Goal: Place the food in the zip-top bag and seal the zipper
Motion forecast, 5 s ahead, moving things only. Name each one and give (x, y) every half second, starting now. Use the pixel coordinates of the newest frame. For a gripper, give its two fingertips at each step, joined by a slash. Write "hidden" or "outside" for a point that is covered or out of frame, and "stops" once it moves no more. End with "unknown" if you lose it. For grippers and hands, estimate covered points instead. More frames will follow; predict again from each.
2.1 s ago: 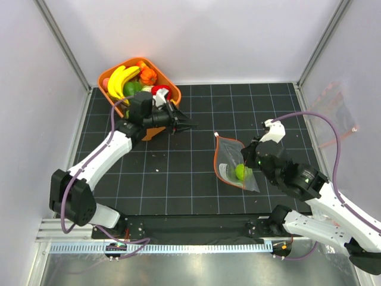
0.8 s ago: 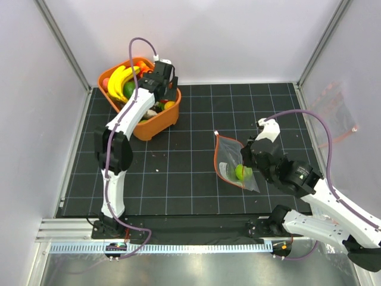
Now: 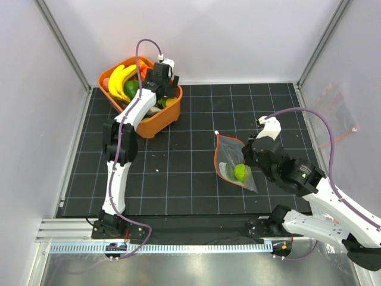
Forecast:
clear zip-top bag with orange zipper: (233, 163) (233, 163) (232, 163) (232, 163) (230, 163) (222, 161) (217, 159) (221, 162) (220, 164) stops
red bell pepper: (163, 92) (164, 90) (163, 89) (164, 87) (171, 95) (191, 120) (210, 146) (213, 155) (217, 157) (218, 159) (219, 166)
round bright green fruit: (242, 172) (242, 172) (242, 172) (241, 172) (240, 172) (230, 172) (219, 171) (227, 172) (223, 174) stops
robot's left gripper: (151, 88)/(169, 93) (154, 88)/(169, 91) (152, 90)/(168, 93) (158, 88)/(175, 90) (159, 97)/(177, 98) (177, 120)/(192, 125) (198, 144)/(211, 153) (202, 150)/(215, 163) (206, 152)/(218, 166) (208, 154)/(219, 168) (208, 152)/(221, 169)
robot's right gripper: (244, 149)/(244, 149) (243, 148)/(243, 148) (243, 148)/(243, 148) (242, 149)/(242, 149) (240, 149)/(240, 149) (233, 147)/(233, 147) (228, 145)/(228, 145) (230, 145)/(230, 145) (230, 149)/(230, 149) stops

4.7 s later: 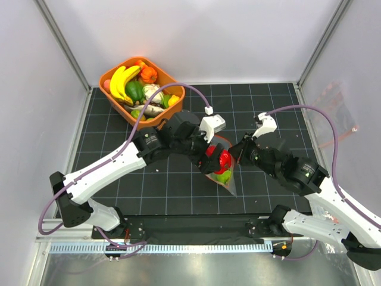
red bell pepper: (219, 160) (220, 170) (220, 180) (223, 181) (226, 183) (227, 183) (226, 182) (225, 182) stops
round bright green fruit: (223, 175) (222, 174) (220, 173) (222, 173) (224, 172) (225, 171) (225, 170) (224, 169) (224, 167) stops
robot's left gripper: (208, 153)/(221, 169) (208, 152)/(222, 168) (211, 150)/(223, 154) (199, 128)/(200, 128) (184, 107)/(184, 107) (171, 96)/(171, 96) (149, 93)/(149, 93) (129, 105)/(130, 104) (103, 100)/(103, 100) (89, 91)/(89, 91) (123, 81)/(124, 80)
robot's right gripper: (230, 149)/(230, 149) (231, 149)/(231, 149) (232, 150)/(232, 150) (235, 150)/(235, 150) (237, 152)/(237, 152) (239, 152)/(239, 152) (237, 150)/(237, 150) (235, 150)/(235, 150) (232, 146)/(232, 146) stops

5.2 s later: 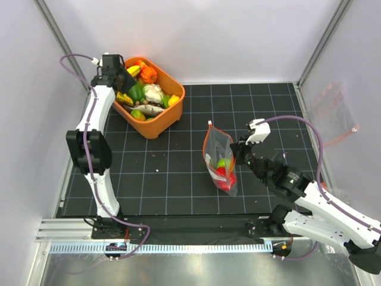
clear zip-top bag with orange zipper: (220, 160) (221, 158) (223, 157) stops
small orange pumpkin: (148, 75) (148, 75) (148, 74) (149, 74) (149, 73) (149, 74) (149, 74) (149, 75) (149, 75) (151, 79) (184, 101)
robot's left gripper: (131, 87)/(135, 83) (141, 86)/(150, 79) (148, 85)/(155, 77) (148, 84)/(152, 77) (145, 86)/(151, 79) (148, 80)/(153, 73) (152, 83)/(156, 77) (155, 79)/(155, 79) (154, 81)/(154, 81) (156, 85)/(156, 85) (188, 111)/(188, 111)
robot's right gripper: (232, 144)/(232, 144) (234, 142)/(234, 142) (236, 141)/(236, 141) (237, 141)/(237, 141) (237, 141)/(237, 141) (237, 142)/(237, 142) (239, 142)/(239, 142) (240, 143)/(240, 143) (240, 143)/(240, 143) (237, 144)/(237, 144) (233, 143)/(233, 143)

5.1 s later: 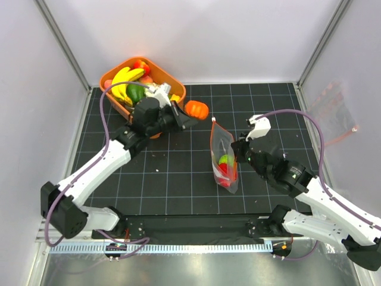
orange plastic basket: (143, 98) (143, 98) (143, 98) (143, 98) (143, 98) (143, 98) (143, 98) (132, 120) (131, 128) stops
small orange pumpkin: (196, 110) (218, 141) (224, 155) (222, 171) (225, 172) (225, 172) (224, 171) (222, 171) stops
yellow pear: (174, 100) (174, 100) (174, 100) (174, 100) (174, 100) hidden hidden hidden hidden hidden (166, 119)
grey toy fish: hidden (149, 110) (149, 110) (149, 110) (149, 110) hidden (149, 110) (151, 128) (155, 137) stops
robot's left gripper: (196, 121)/(196, 121) (213, 152)/(213, 152) (214, 156)/(221, 159) (203, 150)/(216, 154) (183, 143)/(202, 147) (156, 108)/(178, 112) (157, 108)/(173, 111) (175, 124)/(176, 124) (177, 133)/(178, 133) (165, 126)/(184, 129) (151, 114)/(172, 114)
robot's right gripper: (233, 144)/(233, 144) (235, 145)/(235, 145) (238, 146)/(238, 146) (239, 147)/(239, 147) (240, 147)/(240, 147) (240, 147)/(240, 147) (238, 148)/(238, 148) (234, 146)/(234, 146) (234, 146)/(234, 146) stops

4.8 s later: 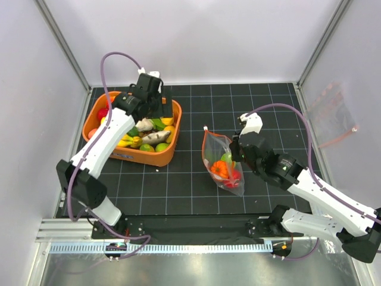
yellow pear: (166, 119) (166, 119) (168, 117) hidden hidden hidden (189, 117) (209, 143) (214, 155) (216, 161) (217, 167)
robot's left gripper: (150, 115)/(171, 114) (154, 113)/(174, 113) (157, 117)/(176, 117) (160, 118)/(173, 118) (157, 108)/(167, 107) (163, 111)/(173, 111) (185, 124)/(195, 126) (204, 151)/(212, 156) (207, 162)/(216, 167) (203, 157)/(220, 167) (173, 130)/(194, 133)
robot's right gripper: (232, 145)/(232, 145) (234, 145)/(234, 145) (234, 145)/(234, 145) (234, 145)/(234, 145) (234, 145)/(234, 145) (232, 145)/(232, 145) (224, 144)/(224, 144) (225, 139)/(225, 139) (227, 139)/(227, 139) (228, 140)/(228, 140) (231, 140)/(231, 140)

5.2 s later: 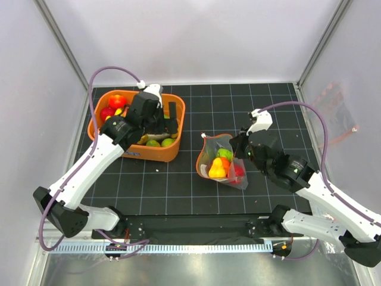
grey toy fish: (160, 134) (160, 134) (160, 134) (162, 130) (163, 128) (164, 128) (164, 129) (164, 130) (164, 128) (162, 121) (161, 111)
robot's left gripper: (155, 125)/(177, 125) (144, 126)/(166, 126) (153, 118)/(173, 118) (157, 118)/(175, 117) (162, 121)/(166, 121) (155, 109)/(164, 108) (164, 121)/(183, 123) (159, 128)/(175, 130) (163, 122)/(163, 122) (162, 116)/(162, 116) (159, 105)/(159, 105)

